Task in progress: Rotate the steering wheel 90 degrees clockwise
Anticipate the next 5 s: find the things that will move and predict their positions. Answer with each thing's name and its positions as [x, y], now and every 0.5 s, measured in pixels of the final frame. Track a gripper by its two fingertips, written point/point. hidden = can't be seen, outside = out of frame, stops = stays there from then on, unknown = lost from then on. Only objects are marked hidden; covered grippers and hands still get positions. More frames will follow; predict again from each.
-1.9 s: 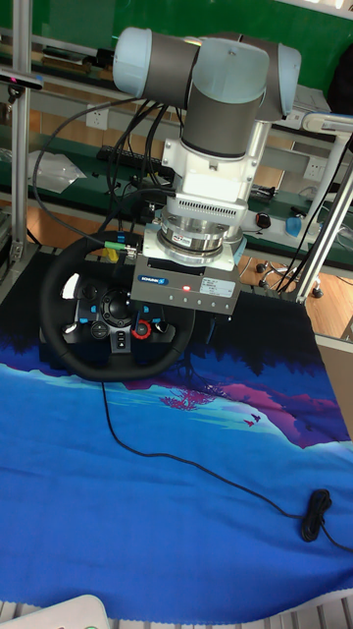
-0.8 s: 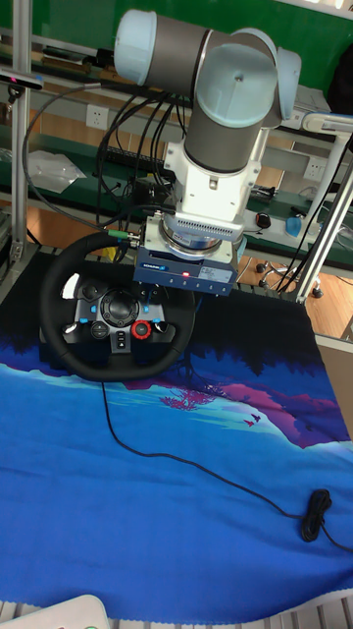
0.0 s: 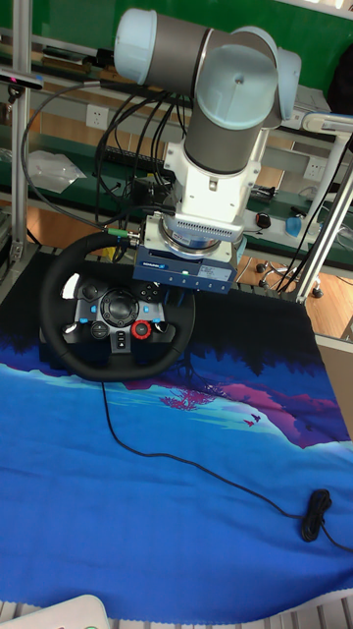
robot gripper: [165, 303]/[180, 306] [168, 304]/[176, 305] [169, 304]/[175, 305] [169, 304]/[175, 305] [169, 304]/[175, 305] [169, 304]/[175, 305] [169, 304]/[175, 305] [170, 298]/[175, 299] [169, 288]/[174, 289] [161, 302]/[167, 303] [158, 308]/[164, 309]

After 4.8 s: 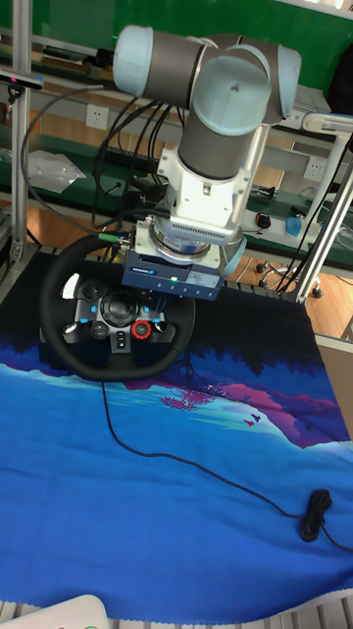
robot gripper: [157, 311]/[162, 312] [161, 304]/[167, 305] [165, 297]/[171, 298] [172, 290]/[177, 291] [176, 282]/[182, 282] [175, 270]/[180, 270] [172, 278]/[177, 279] [168, 287]/[174, 287] [167, 291]/[172, 292] [165, 296]/[171, 297] [164, 300]/[169, 300]

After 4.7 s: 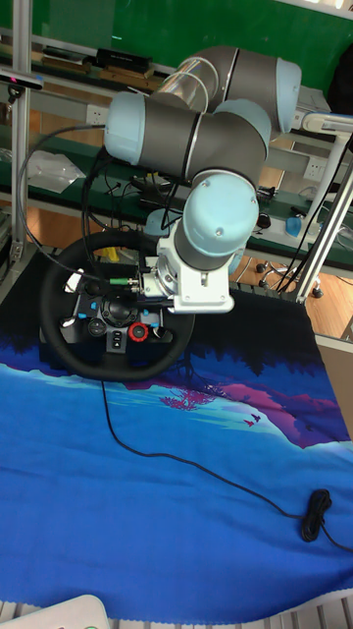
robot gripper: [165, 298]/[170, 298] [163, 301]/[169, 301] [161, 303]/[167, 304] [161, 300]/[166, 300] [164, 287]/[169, 287] [166, 275]/[171, 274] [165, 265]/[170, 264] [164, 265]/[168, 263] [166, 269]/[171, 266] [168, 272]/[173, 270] [171, 278]/[175, 276]

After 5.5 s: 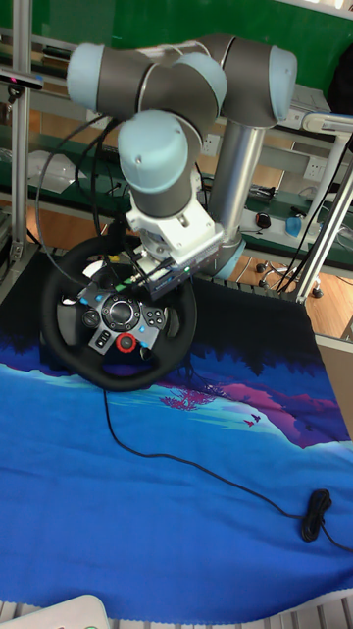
black steering wheel: [119, 313] [119, 318] [119, 323] [118, 316] [118, 309] [118, 308] [118, 307] [118, 308] [118, 310] stops
robot gripper: [175, 287]/[180, 285] [176, 292]/[180, 289] [176, 296]/[180, 293] [176, 293]/[180, 290] [176, 289]/[180, 286] [169, 277]/[174, 274] [161, 263]/[165, 260] [156, 257]/[160, 254] [152, 256]/[157, 253] [149, 256]/[153, 253] [148, 256]/[152, 252]

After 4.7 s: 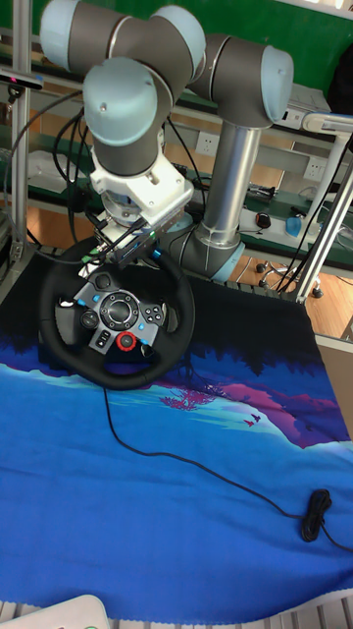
robot gripper: [148, 256]/[152, 253] [147, 256]/[152, 252] [147, 255]/[151, 251] [147, 255]/[151, 251] [144, 253]/[147, 249] [142, 252]/[145, 249] [143, 253]/[146, 249] [144, 255]/[147, 251] [150, 261]/[154, 257] [156, 268]/[160, 264] [162, 276]/[166, 272]

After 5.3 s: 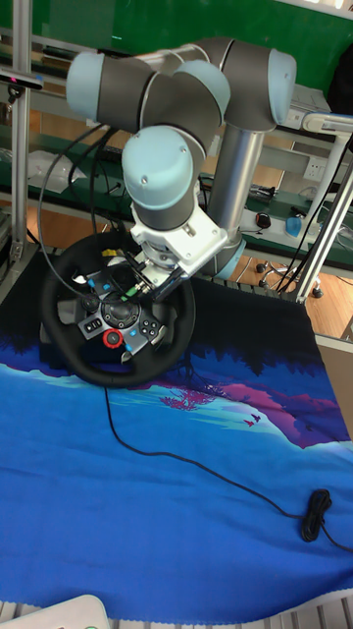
robot gripper: [166, 280]/[170, 276] [169, 286]/[173, 282] [168, 282]/[172, 278] [167, 278]/[171, 274] [162, 273]/[166, 269] [151, 266]/[155, 262] [140, 258]/[144, 255] [138, 255]/[141, 252] [140, 255]/[144, 251] [138, 254]/[142, 250] [131, 253]/[135, 249]

